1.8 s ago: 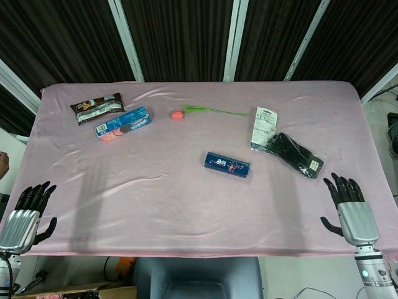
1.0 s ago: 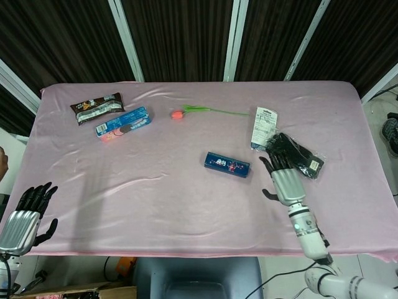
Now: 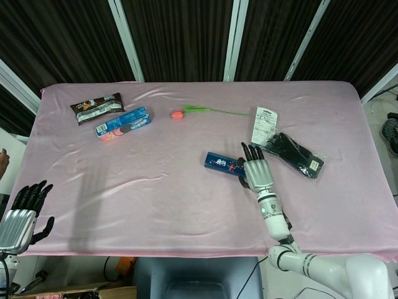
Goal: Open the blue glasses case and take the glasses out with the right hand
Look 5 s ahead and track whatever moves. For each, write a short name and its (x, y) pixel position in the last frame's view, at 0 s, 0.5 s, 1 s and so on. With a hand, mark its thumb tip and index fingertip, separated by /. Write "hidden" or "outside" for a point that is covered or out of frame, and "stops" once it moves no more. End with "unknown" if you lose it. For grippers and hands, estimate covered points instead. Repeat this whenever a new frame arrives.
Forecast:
blue glasses case: (227, 164) (227, 164) (227, 163) (226, 161) (228, 156) (228, 156) (228, 156) (227, 157) (222, 159) (210, 174) (213, 188)
wire-frame glasses: hidden hidden hidden (225, 164) (225, 164) (225, 164) (225, 164) (225, 165) (221, 167) (215, 177) (219, 183)
right robot hand: (240, 177)/(238, 164) (241, 176)/(239, 163) (241, 171)/(239, 161) (243, 159)/(241, 154) (245, 163)/(238, 150) (232, 172)/(222, 149) (222, 178)/(216, 161) (217, 175)/(212, 159) (208, 180)/(203, 164) (214, 196)/(206, 188) (239, 202)/(228, 192)

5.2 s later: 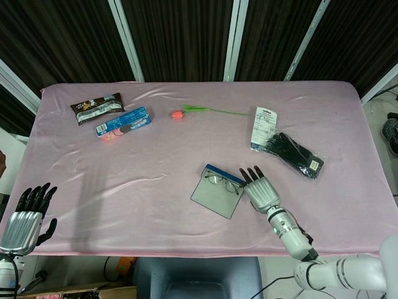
blue glasses case: (218, 191) (226, 188) (226, 188) (226, 188) (226, 187) (226, 187) (225, 186) (225, 178) (226, 178) (237, 167) (256, 158)
wire-frame glasses: (223, 183) (225, 178) (225, 178) (225, 178) (225, 178) (225, 178) (222, 176) (223, 169) (229, 182) (237, 185) (239, 186)
right robot hand: (251, 201)/(241, 186) (242, 184)/(234, 169) (236, 178)/(230, 164) (222, 176)/(216, 162) (224, 173)/(220, 161) (225, 173)/(221, 162) (222, 171)/(219, 161) (223, 166)/(220, 156) (224, 166)/(221, 156) (237, 155)/(234, 145) (259, 146)/(257, 134)

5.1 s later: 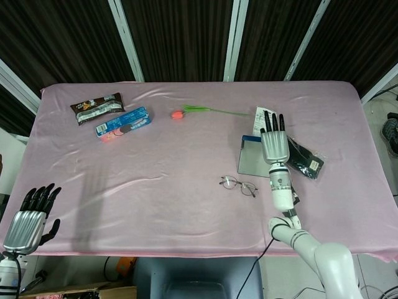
wire-frame glasses: (239, 186) (239, 186) (239, 186) (239, 186) (239, 186) (238, 187) (236, 188) (231, 187) (195, 190) (174, 195) (174, 195)
right robot hand: (264, 144)/(262, 132) (256, 152)/(252, 133) (251, 176)/(248, 162) (247, 187)/(245, 176) (242, 188)/(240, 180) (238, 189)/(237, 183) (236, 189)/(236, 184) (231, 188)/(230, 183) (195, 191)/(193, 185) (177, 194)/(171, 181) (188, 194)/(175, 166)
human hand: (1, 165)/(1, 156) (1, 166)/(0, 157) (1, 165)/(0, 158) (2, 165)/(1, 157) (3, 163)/(4, 154) (9, 160)/(6, 153) (10, 159)/(6, 153) (9, 159)/(6, 153) stops

